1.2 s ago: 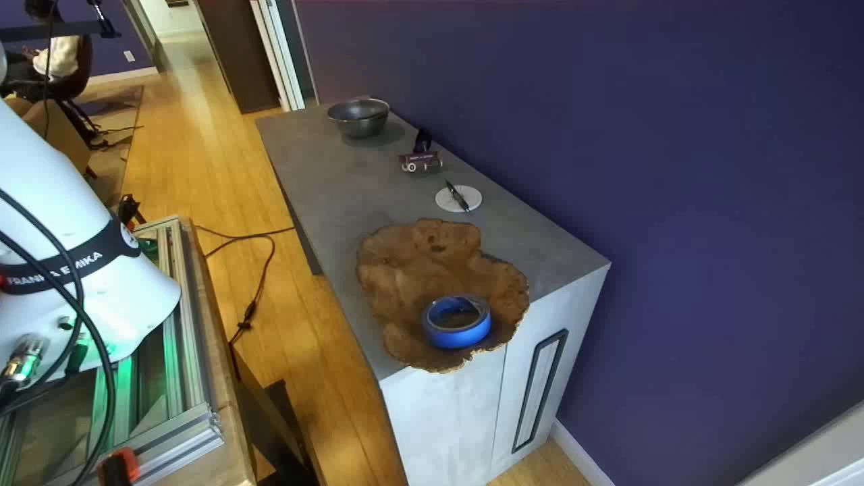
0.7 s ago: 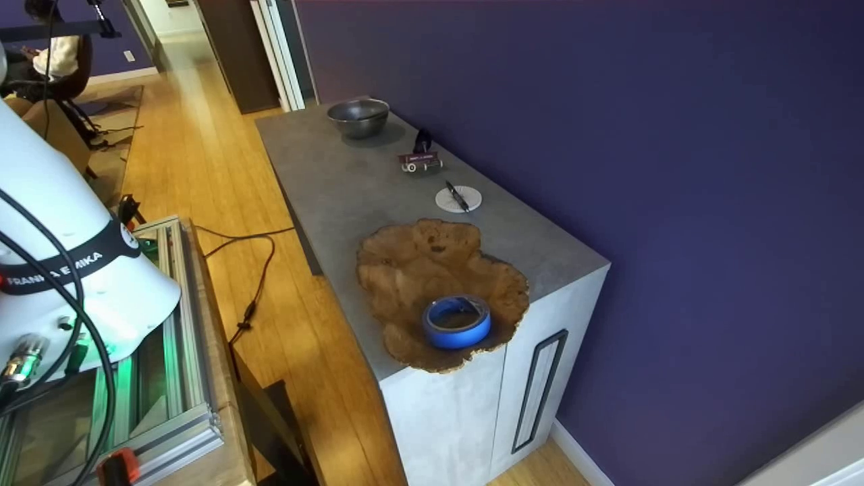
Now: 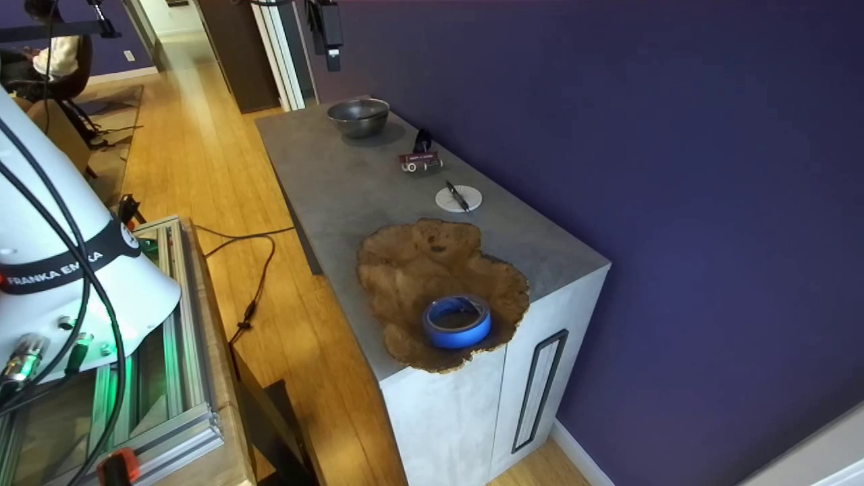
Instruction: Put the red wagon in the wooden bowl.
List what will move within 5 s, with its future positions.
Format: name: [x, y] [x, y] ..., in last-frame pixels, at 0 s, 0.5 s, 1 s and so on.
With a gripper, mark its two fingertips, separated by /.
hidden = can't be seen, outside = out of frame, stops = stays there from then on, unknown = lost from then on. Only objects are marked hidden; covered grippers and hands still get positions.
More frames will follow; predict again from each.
red toy wagon: [421, 161] [421, 161] [421, 161] [421, 161] [421, 161] [421, 161] [418, 153] [412, 140] [403, 127] [413, 137] [430, 172]
gripper: [333, 69]/[321, 55] [349, 77]/[335, 62] [399, 130]/[381, 117] [422, 149]/[406, 134] [425, 154]/[410, 140] [417, 161]/[409, 154] [412, 165]/[410, 164] [410, 149]/[409, 149] [390, 132]/[389, 131] [393, 137]/[392, 136] [413, 180]/[413, 178]

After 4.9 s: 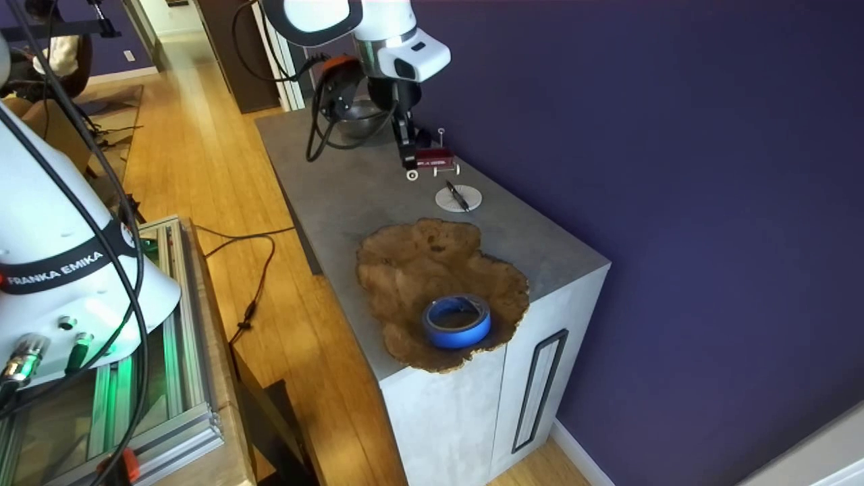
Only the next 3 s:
red toy wagon: [432, 161] [427, 192] [426, 210] [427, 235] [439, 243] [443, 255] [439, 268]
gripper: [413, 168]/[413, 167] [398, 202]/[398, 200] [414, 227]/[414, 225] [390, 229]/[392, 228] [408, 234]/[409, 232] [418, 258]/[420, 256] [409, 267]/[412, 263]

